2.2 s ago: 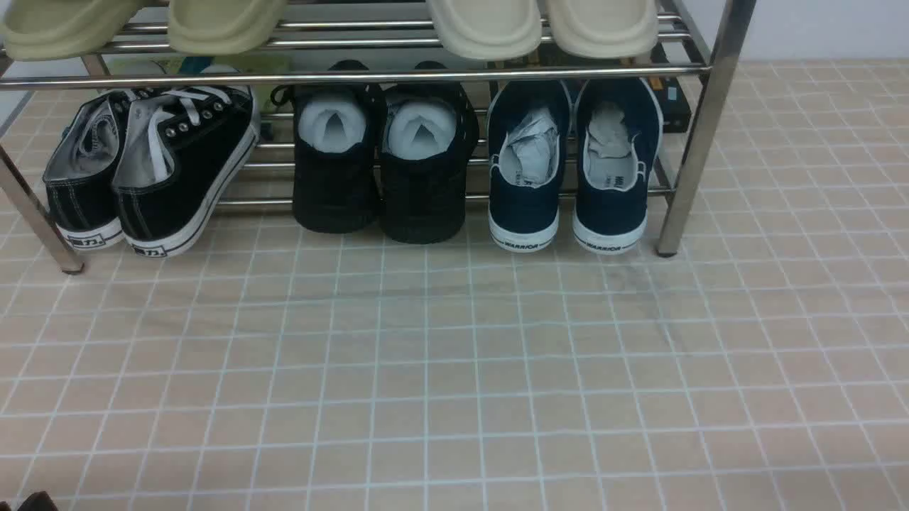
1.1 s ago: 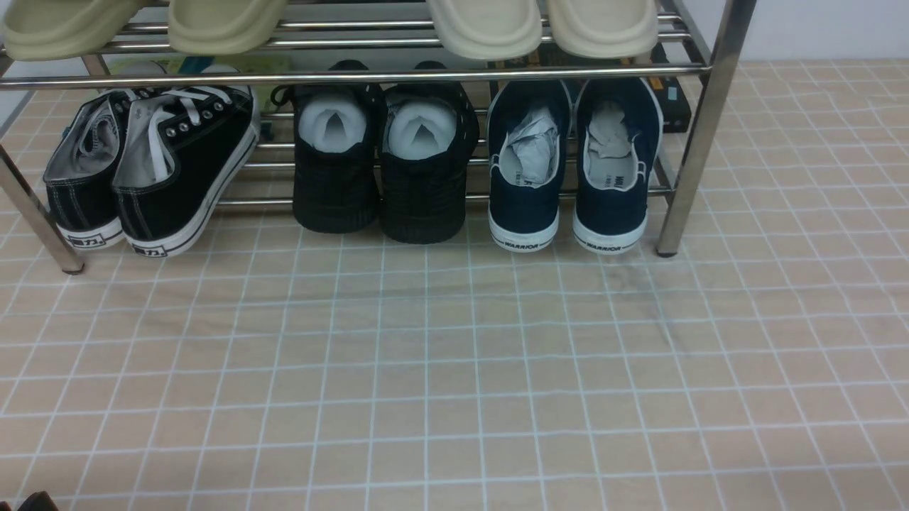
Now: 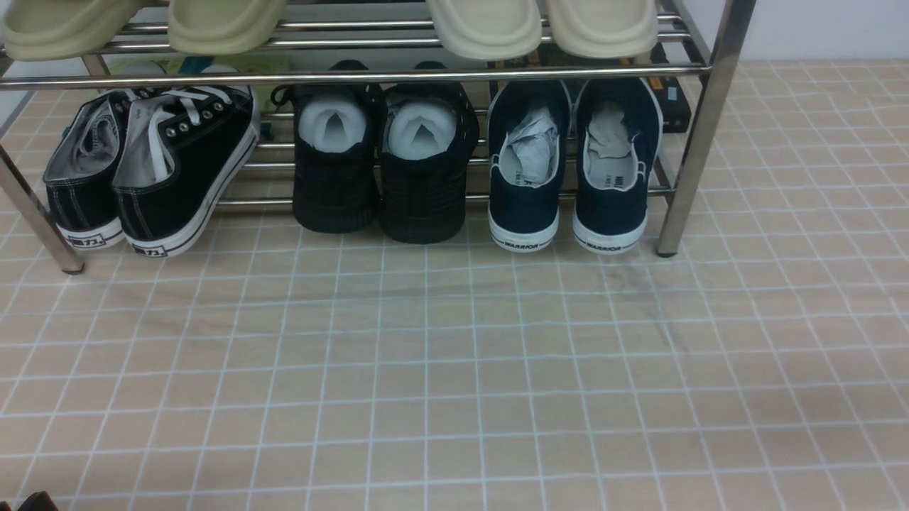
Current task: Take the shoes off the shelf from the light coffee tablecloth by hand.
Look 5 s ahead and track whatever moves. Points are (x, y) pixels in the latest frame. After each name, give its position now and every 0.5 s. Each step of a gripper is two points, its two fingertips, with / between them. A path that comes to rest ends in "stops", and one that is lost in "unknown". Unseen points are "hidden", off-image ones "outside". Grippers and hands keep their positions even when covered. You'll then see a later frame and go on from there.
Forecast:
navy slip-on shoe: (528, 163) (528, 163) (528, 163) (528, 163) (528, 163) (531, 163) (556, 166) (610, 123) (594, 221) (558, 358) (553, 327)
robot's right gripper: outside (778, 376)/(780, 376) (583, 227)/(587, 226) (497, 181)/(526, 173) (484, 175)/(517, 164) (496, 177)/(502, 175) (536, 151)/(542, 149) (588, 75)/(596, 72) (649, 295)/(656, 291) (542, 344)/(550, 340) (529, 305)/(537, 302)

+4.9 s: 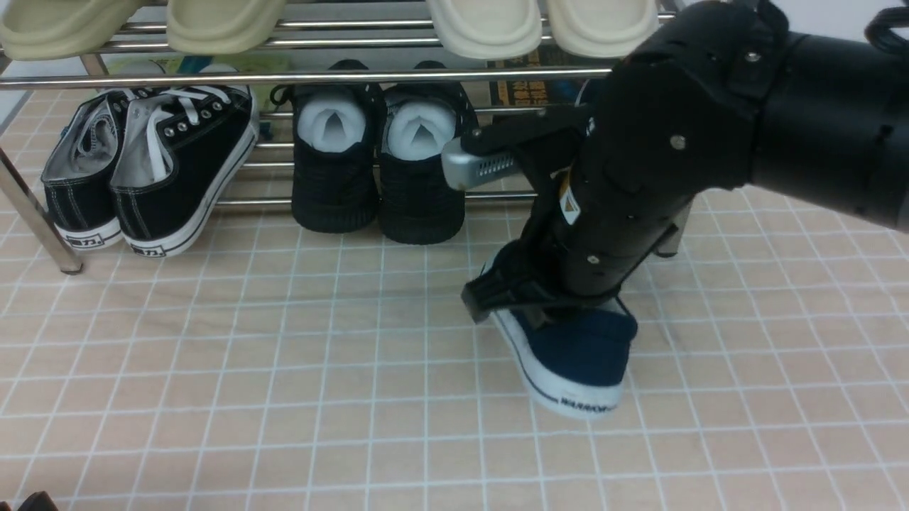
navy slip-on shoe: (558, 328) (534, 325) (506, 339) (498, 362) stops
navy slip-on shoe: (616, 162) (616, 162) (616, 162) (616, 162) (616, 162) (616, 162) (616, 162) (616, 162) (636, 242) (637, 305) (618, 326)
robot's right gripper: (531, 313)/(539, 310) (503, 317)/(510, 315) (456, 349)/(473, 345) (497, 334)/(527, 317) (659, 167)/(659, 167) (682, 231)/(683, 231) (562, 184)/(605, 174) (562, 193)/(592, 183) (620, 244)/(625, 242) (615, 346)/(620, 344) (596, 348)/(602, 345)

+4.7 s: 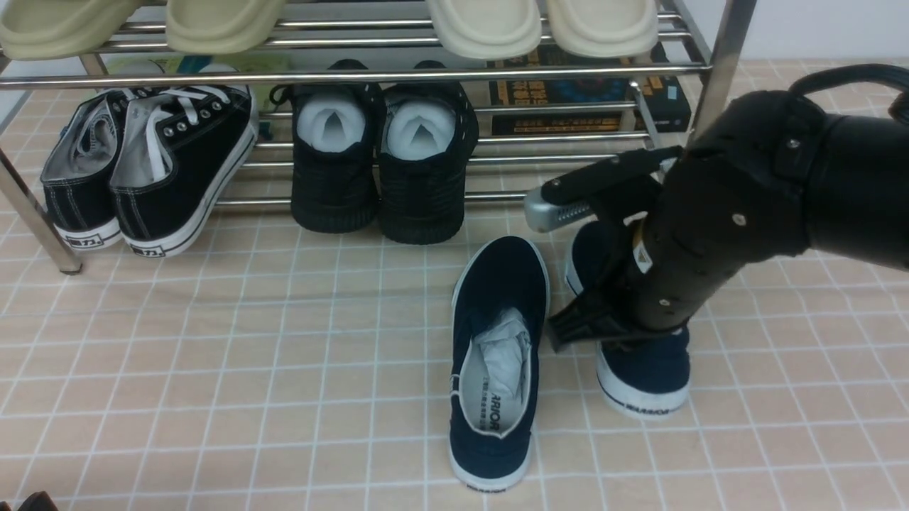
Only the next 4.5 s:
navy slip-on shoe: (628, 315) (611, 334) stops
robot's right gripper: (606, 336)/(611, 334) (580, 371)/(600, 363) (660, 329)/(660, 329) (780, 354)/(780, 354) (750, 357)/(750, 356) (753, 359)/(755, 358) outside outside outside outside

